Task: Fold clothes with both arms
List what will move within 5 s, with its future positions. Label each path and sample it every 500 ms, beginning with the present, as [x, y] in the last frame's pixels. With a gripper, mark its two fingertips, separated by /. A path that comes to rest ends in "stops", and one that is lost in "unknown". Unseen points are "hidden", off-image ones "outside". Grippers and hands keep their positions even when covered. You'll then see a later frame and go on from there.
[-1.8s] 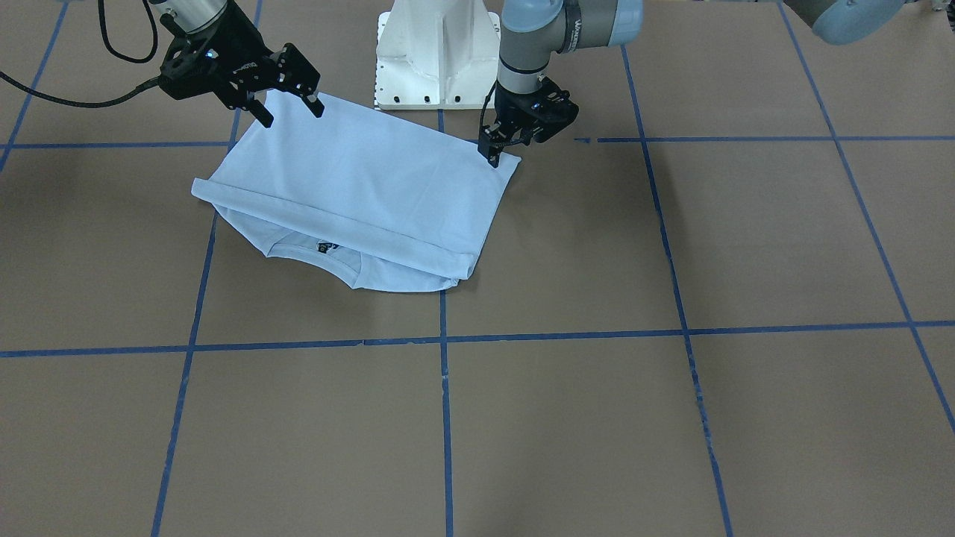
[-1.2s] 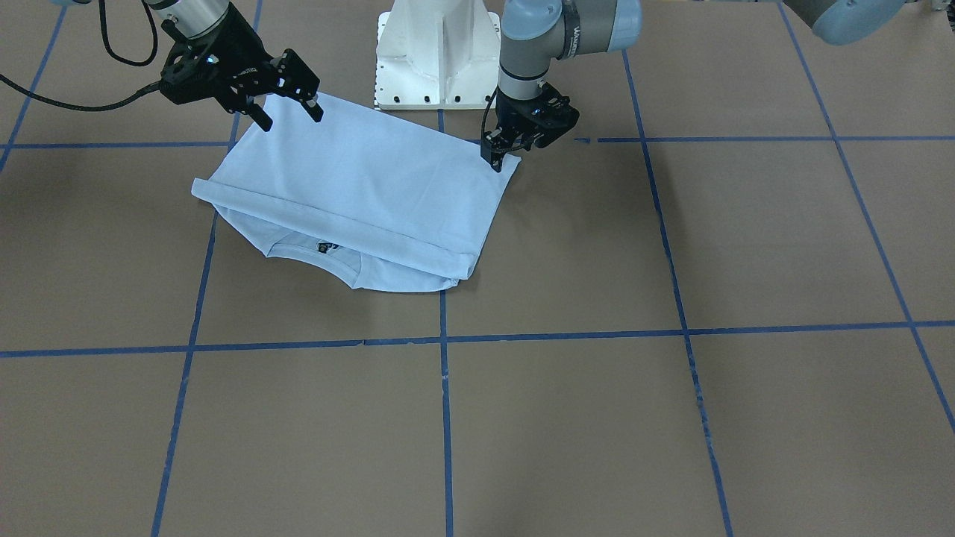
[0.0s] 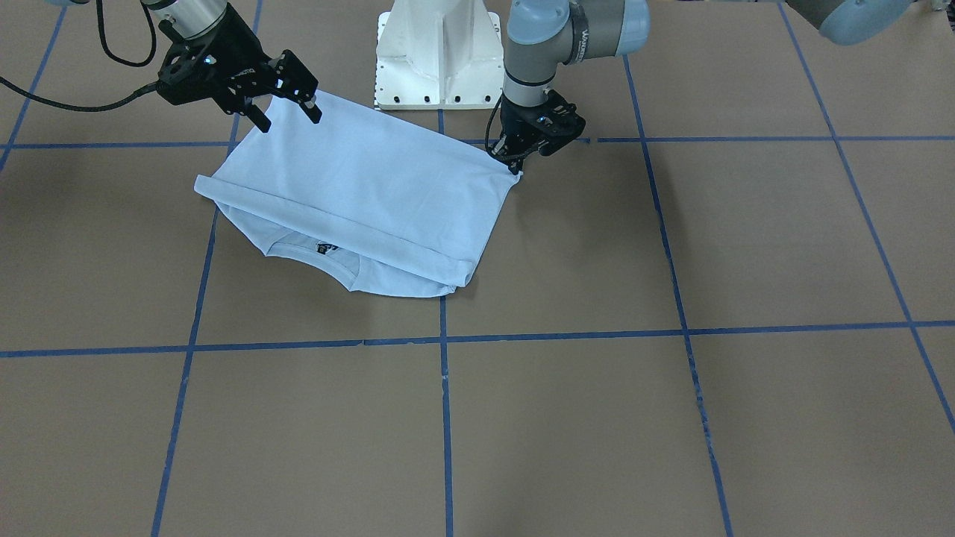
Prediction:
light blue T-shirt: [363, 200] [383, 209] [406, 239] [429, 271] [435, 287] [440, 302] [445, 315] stops
robot's left gripper: [514, 173]/[514, 174] [541, 223]/[540, 223] [555, 303]/[555, 303] [545, 367]/[544, 367] [546, 425]/[545, 426] [559, 442]/[535, 449] [575, 404]/[524, 418] [593, 330]/[542, 342] [587, 289]/[537, 299] [578, 281]/[528, 290] [574, 279]/[525, 288]
robot's right gripper: [318, 121]/[271, 130] [317, 122]/[270, 131] [314, 125]/[267, 134] [313, 125]/[267, 134] [313, 125]/[267, 133] [313, 129]/[266, 137] [326, 141]/[277, 148] [381, 156]/[328, 169] [416, 165]/[368, 181] [409, 175]/[369, 191] [401, 181]/[371, 193]

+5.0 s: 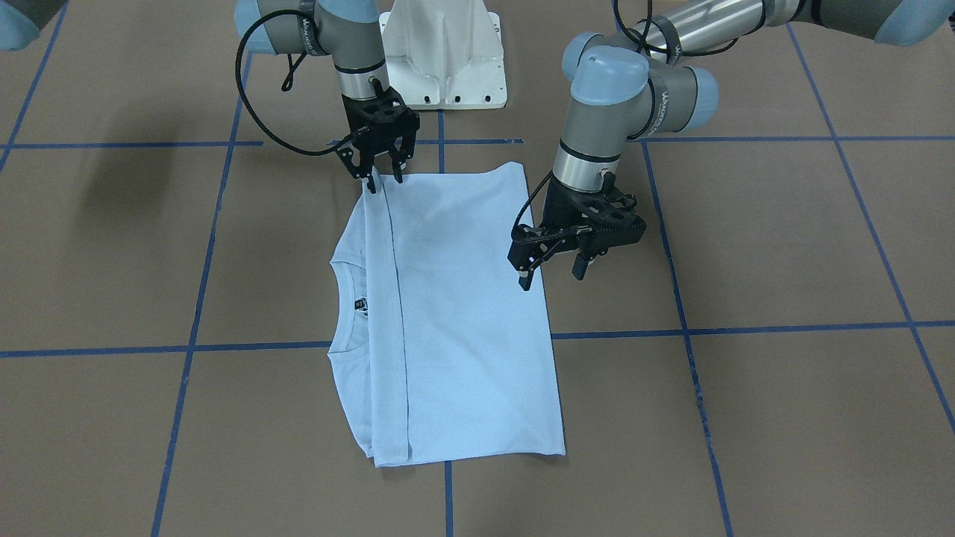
robot's right gripper: [401, 180]/[370, 193] [393, 186]/[375, 194] [390, 188]/[377, 193] [388, 188]/[375, 193] [380, 192]/[379, 193] [379, 192]/[379, 192] [349, 188]/[348, 188] [322, 186]/[321, 186] [334, 194]/[309, 201] [374, 206]/[324, 219] [364, 227]/[315, 241]

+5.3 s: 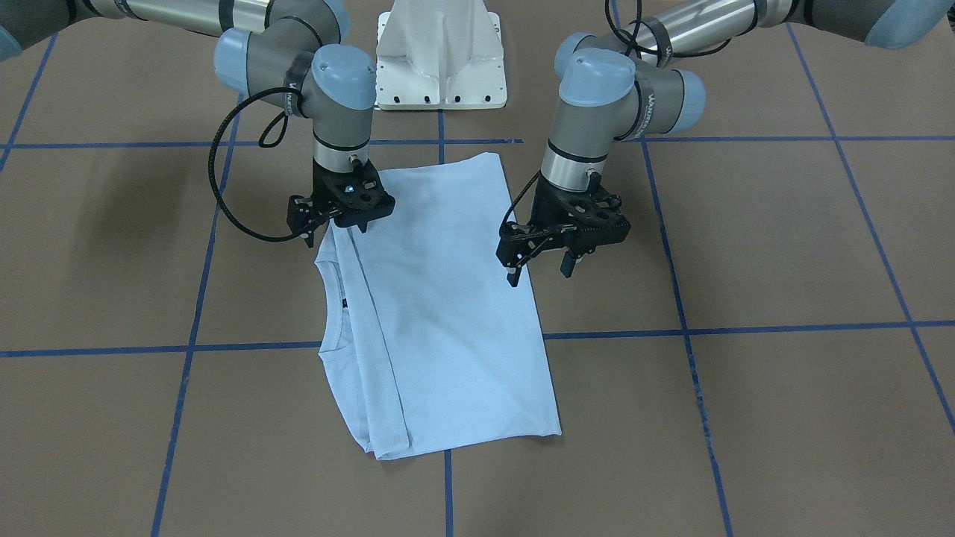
robot's left gripper: [562, 277]/[513, 284] [562, 276]/[512, 284] [560, 276]/[511, 283] [559, 276]/[509, 283] [553, 273]/[503, 280] [549, 271]/[499, 278] [547, 270]/[496, 276] [545, 267]/[495, 272] [544, 266]/[494, 272] stops
robot's right gripper: [360, 231]/[312, 245] [355, 235]/[308, 248] [352, 237]/[304, 250] [349, 239]/[302, 252] [316, 258]/[265, 274] [294, 280]/[237, 298] [349, 297]/[294, 317] [362, 323]/[310, 343] [353, 330]/[301, 350] [316, 355]/[260, 376] [321, 363]/[263, 387]

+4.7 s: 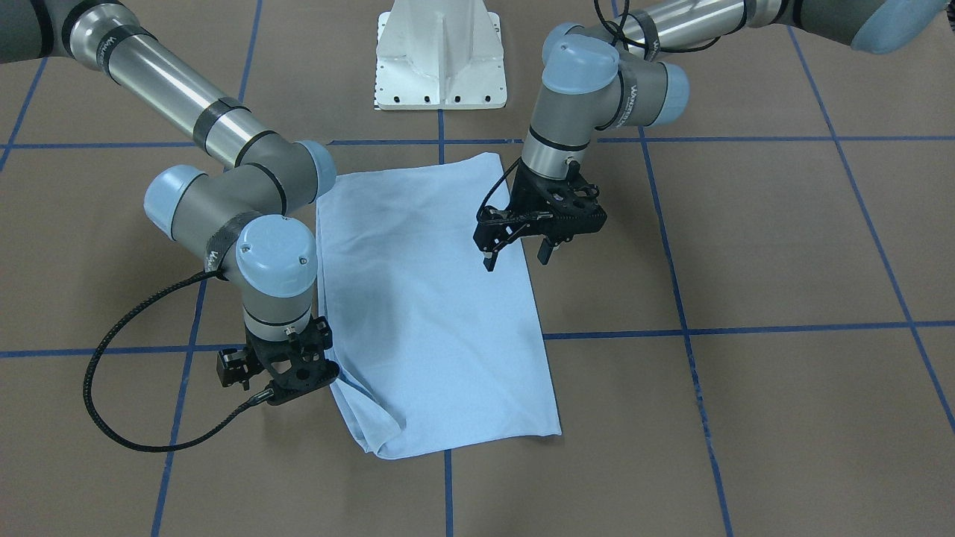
light blue T-shirt: [433, 304] [433, 304] [433, 304] [433, 304] [431, 306] [417, 322] [403, 339] stops
robot's left gripper: [539, 263]/[489, 268] [539, 261]/[488, 266] [529, 243]/[477, 242] [526, 236]/[473, 234] [527, 235]/[474, 233] [526, 235]/[473, 233] [527, 236]/[474, 234] [525, 217]/[474, 216] [516, 184]/[472, 192] [500, 187]/[462, 198] [494, 193]/[460, 205]
robot's right gripper: [307, 362]/[250, 384] [339, 364]/[282, 389] [375, 379]/[322, 405] [380, 388]/[328, 415] [351, 413]/[295, 438] [285, 463]/[220, 488] [303, 460]/[236, 487] [316, 401]/[249, 428] [278, 301]/[215, 319] [278, 226]/[221, 232] [285, 212]/[228, 218]

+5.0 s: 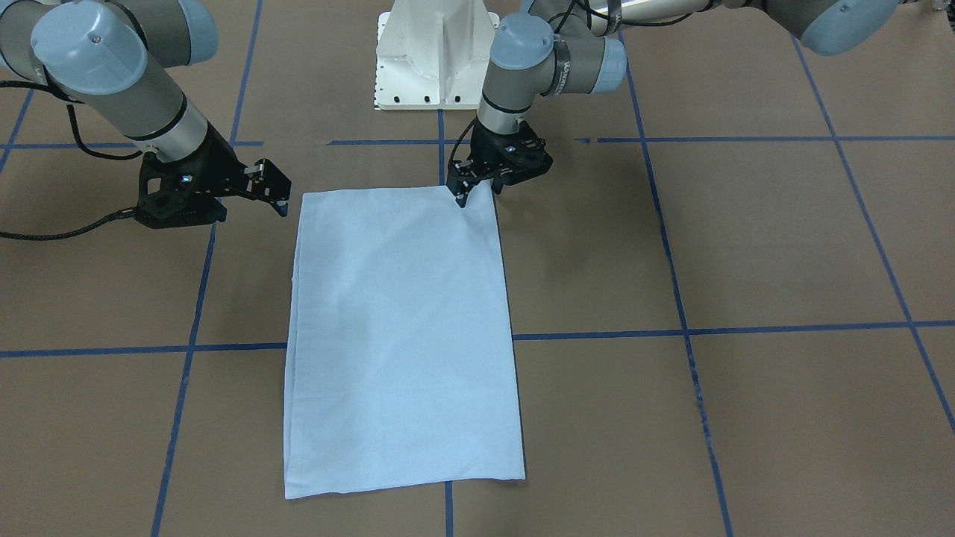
robot's left gripper: [494, 193]/[460, 205] [496, 191]/[463, 203] [487, 189]/[463, 197] [476, 193]/[474, 194] [483, 187]/[482, 187] stops
robot's right gripper: [284, 212]/[228, 218] [290, 211]/[234, 217] [291, 212]/[235, 217] [292, 211]/[236, 216] [333, 205]/[281, 205] [374, 184]/[328, 178] [373, 186]/[332, 172] [364, 193]/[325, 175] [371, 205]/[332, 186] stops

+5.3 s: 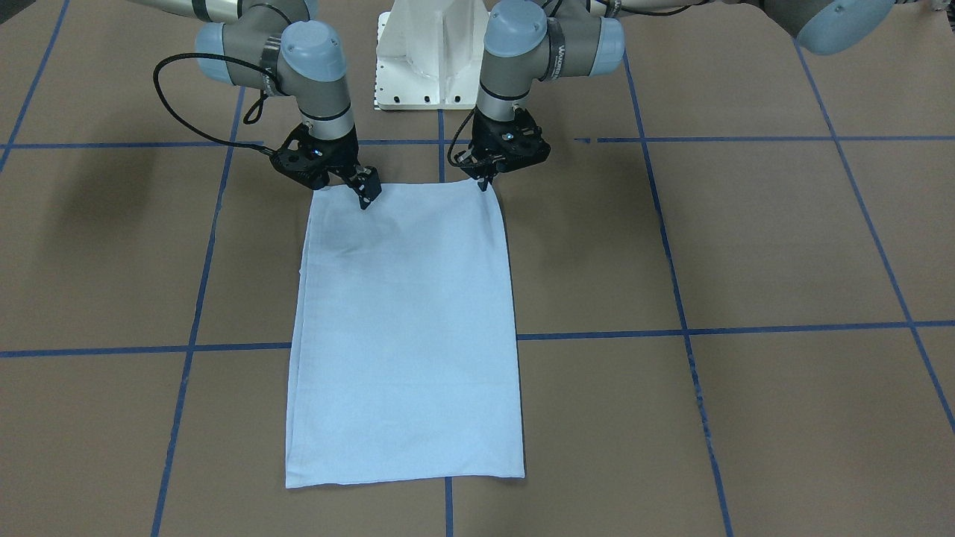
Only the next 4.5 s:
light blue T-shirt: [404, 334] [404, 334] [404, 334] [404, 334] [404, 334] [404, 334] [404, 334] [404, 334] [410, 312] [417, 284]
robot's left gripper: [483, 189]/[482, 189] [483, 189]/[482, 189] [483, 189]/[482, 189] [482, 189]/[481, 189] [482, 188]/[481, 189] [481, 188]/[480, 188] [481, 188]/[480, 188] [481, 188]/[480, 188] [479, 184]/[478, 185] [478, 143]/[477, 143]
robot's right gripper: [365, 207]/[327, 187] [364, 204]/[336, 189] [358, 193]/[356, 192] [358, 195]/[355, 194] [369, 203]/[339, 188] [370, 208]/[332, 188] [368, 209]/[333, 190] [360, 203]/[353, 200] [368, 201]/[365, 200] [374, 163]/[371, 162]

